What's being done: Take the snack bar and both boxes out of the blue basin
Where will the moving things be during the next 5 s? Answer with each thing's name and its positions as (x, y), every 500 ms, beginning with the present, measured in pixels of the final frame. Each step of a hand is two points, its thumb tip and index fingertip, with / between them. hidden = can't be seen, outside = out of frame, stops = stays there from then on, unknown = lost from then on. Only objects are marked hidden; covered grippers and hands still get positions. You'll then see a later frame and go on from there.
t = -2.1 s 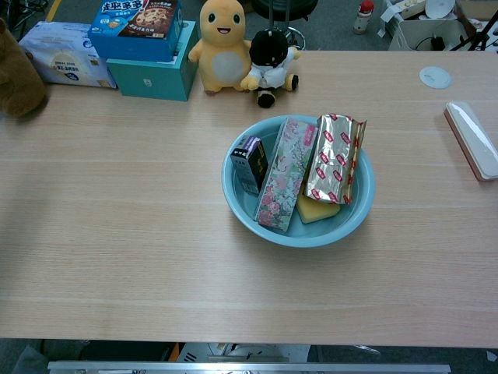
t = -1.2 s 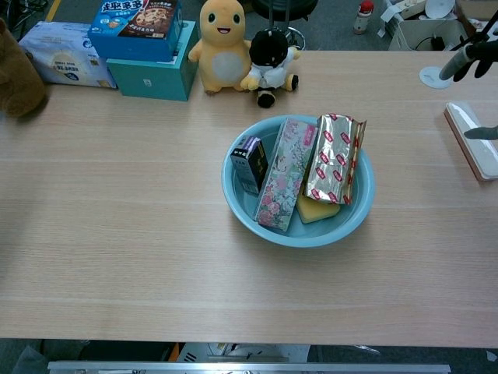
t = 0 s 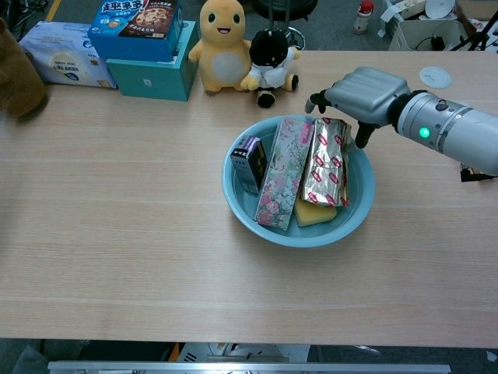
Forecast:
silver and red snack bar: (326, 162) (329, 171) (333, 178) (348, 146) (376, 108) (393, 95) (377, 121) (377, 126) stops
right robot hand: (347, 150)/(307, 111) (355, 160)/(322, 125) (360, 164)/(337, 135) (375, 132)/(361, 101) (402, 96)/(396, 62) (421, 79)/(413, 41) (394, 89)/(365, 26) (373, 110)/(329, 45) (352, 144)/(296, 97) (330, 152)/(275, 110) (316, 154)/(269, 116)

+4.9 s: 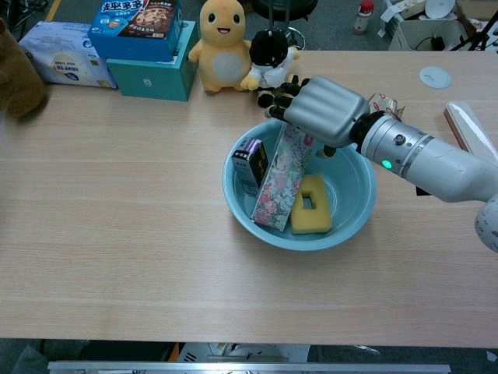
long floral box: (285, 174) (283, 175) (279, 164) (325, 96) (375, 60) (384, 74) (403, 98) (412, 139) (435, 164) (440, 168) (440, 168)
small black box: (251, 167) (251, 167) (249, 166) (249, 166) (249, 166) (249, 166) (249, 166) (249, 166) (249, 166) (244, 165) (216, 160)
blue basin: (300, 184) (300, 184) (296, 182) (296, 182) (296, 182) (296, 182) (296, 182) (296, 182) (296, 182) (290, 182) (256, 179)
yellow sponge: (310, 204) (310, 204) (305, 202) (305, 202) (305, 202) (305, 202) (305, 202) (305, 202) (305, 202) (299, 202) (267, 200)
right robot hand: (317, 154)/(267, 115) (310, 153)/(275, 122) (308, 143)/(279, 112) (358, 83)/(336, 42) (407, 54)/(393, 10) (417, 70)/(404, 30) (437, 92)/(422, 55) (446, 106)/(413, 46) (421, 133)/(373, 67) (371, 173)/(314, 116) (329, 182)/(269, 129)

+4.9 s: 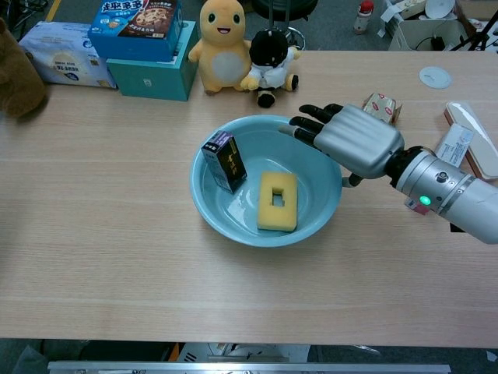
small black box: (224, 161) (181, 153) (181, 153) (181, 153) (181, 153) (181, 153) (181, 153) (181, 153) (183, 154) (187, 157) (186, 159)
blue basin: (266, 181) (215, 174) stops
yellow sponge: (277, 201) (229, 196) stops
right robot hand: (339, 182)/(280, 129) (286, 184)/(223, 130) (321, 155)/(261, 83) (395, 96)/(383, 24) (440, 67)/(451, 0) (461, 64)/(478, 0) (476, 67)/(496, 0) (479, 70)/(496, 0) (483, 73)/(496, 0) (486, 76)/(496, 0) (488, 76)/(496, 0)
left robot hand: outside outside outside (77, 130)/(100, 97) (114, 140)/(133, 99) (163, 151)/(173, 102) (177, 149)/(168, 115) (182, 150)/(167, 122) (187, 154)/(170, 128) (188, 161)/(177, 133) (182, 165)/(180, 136)

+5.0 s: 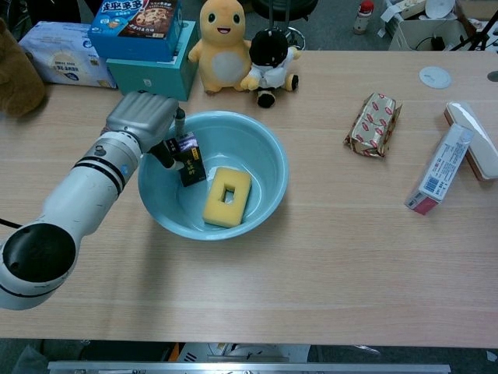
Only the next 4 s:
small black box: (186, 159) (190, 159) (182, 146) (165, 102) (134, 83) (112, 113) (112, 132) stops
left robot hand: (182, 165)/(180, 136) (181, 166)/(186, 138) (176, 153)/(181, 124) (158, 110)/(158, 76) (129, 88)/(127, 57) (108, 112)/(108, 80) (95, 108)/(101, 53) (64, 86)/(72, 29) outside

